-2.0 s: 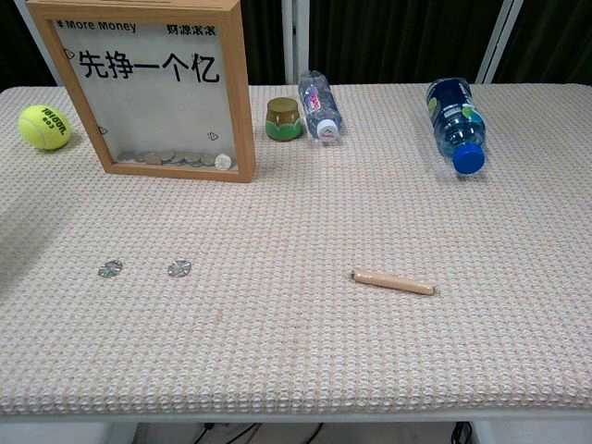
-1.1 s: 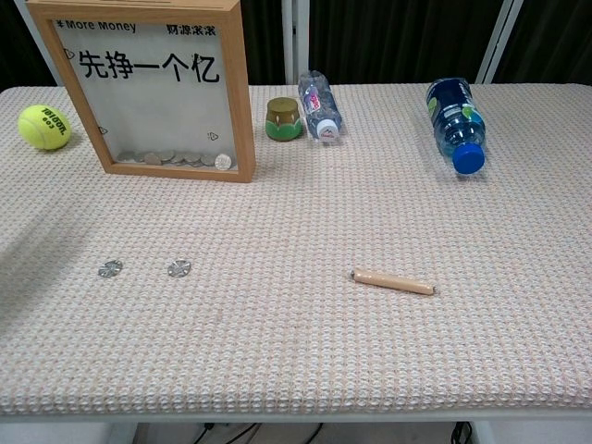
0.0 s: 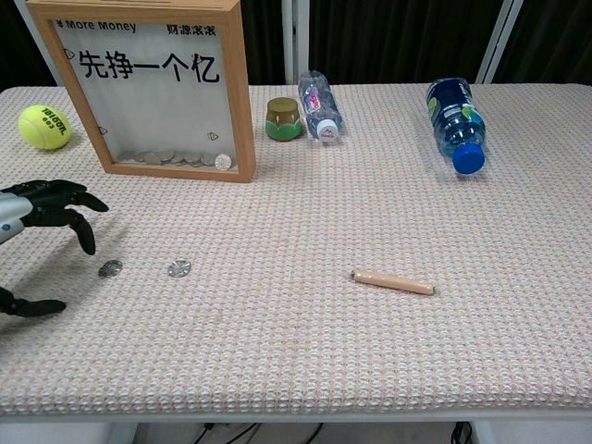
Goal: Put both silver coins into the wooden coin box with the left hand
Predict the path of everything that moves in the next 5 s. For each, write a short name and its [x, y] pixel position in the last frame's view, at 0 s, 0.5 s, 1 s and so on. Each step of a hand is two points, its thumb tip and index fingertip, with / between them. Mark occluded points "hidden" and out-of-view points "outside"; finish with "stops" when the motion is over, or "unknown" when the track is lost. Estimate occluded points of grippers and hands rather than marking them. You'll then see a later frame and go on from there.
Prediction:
silver coin: [110, 268] [110, 268] [110, 268] [110, 268] [112, 269] [111, 268] [113, 266] [115, 265] [113, 263] [113, 257] [108, 238]
five-fingered robot hand: [64, 305]/[92, 253] [85, 292]/[105, 256] [93, 289]/[110, 260] [97, 285]/[115, 265] [101, 282]/[120, 267] [104, 279]/[122, 266] [109, 273]/[123, 265] [117, 269]/[125, 250] [119, 266]/[118, 250] [117, 261]/[116, 252] [112, 243]/[111, 236]

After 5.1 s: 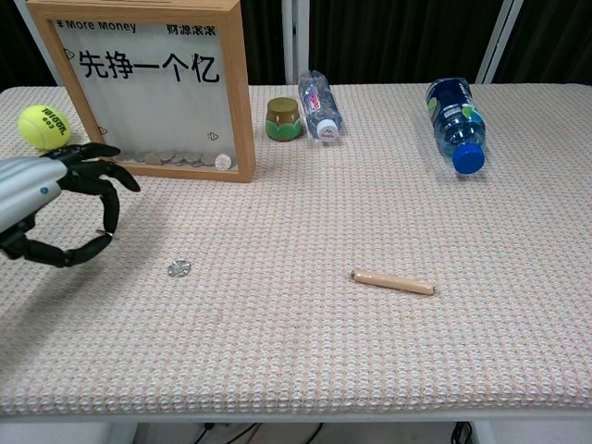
silver coin: [105, 233] hidden hidden hidden hidden hidden [174, 155] stops
five-fingered robot hand: [110, 238]/[109, 231] outside outside outside outside outside outside outside [45, 216]/[83, 140] [79, 286]/[115, 216] [120, 298]/[151, 238]

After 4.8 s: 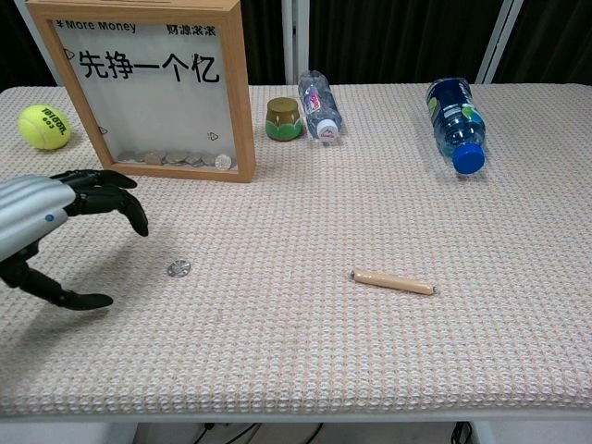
silver coin: [179, 268] [179, 268] [179, 268] [179, 268] [179, 269] [183, 265] [186, 268] [180, 270] [172, 268] [170, 257] [169, 239]
five-fingered robot hand: [111, 301]/[145, 234] [133, 293]/[161, 245] [150, 288]/[174, 255] [158, 283]/[181, 261] [159, 279]/[183, 264] [167, 275]/[190, 264] [183, 271]/[198, 265] [184, 273]/[191, 262] [179, 272]/[188, 253] [175, 263]/[177, 256] [175, 245]/[176, 239]

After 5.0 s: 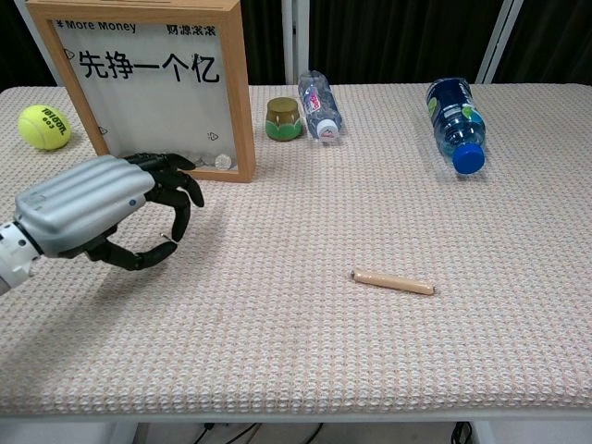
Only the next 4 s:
silver coin: [169, 239] [121, 78] hidden hidden hidden hidden hidden [188, 149] [188, 149]
five-fingered robot hand: [175, 245]/[176, 239] [127, 86]/[128, 79] outside outside outside [141, 2]/[139, 0] outside outside outside

